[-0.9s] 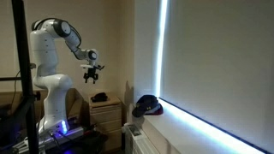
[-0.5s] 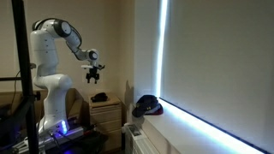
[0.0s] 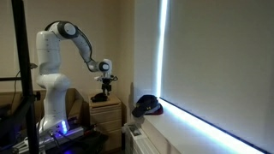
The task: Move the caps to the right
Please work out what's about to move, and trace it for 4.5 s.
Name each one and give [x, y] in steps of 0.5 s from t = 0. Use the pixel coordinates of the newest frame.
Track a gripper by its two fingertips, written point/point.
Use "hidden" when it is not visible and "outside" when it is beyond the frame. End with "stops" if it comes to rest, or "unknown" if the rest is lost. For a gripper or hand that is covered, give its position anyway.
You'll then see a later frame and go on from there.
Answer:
stack of baseball caps: [148, 106] [148, 106] [148, 106] [148, 106] [148, 106] [148, 106] [154, 107] [158, 107] [162, 107] [164, 107]
black robot gripper: [108, 95]/[104, 95] [112, 99]/[108, 97] [122, 103]/[119, 101] [128, 107]/[127, 105] [128, 114]/[128, 111] [130, 117]/[130, 114] [137, 117]/[138, 114] [142, 113]/[142, 110] [146, 107]/[147, 105] [149, 104]/[149, 102]

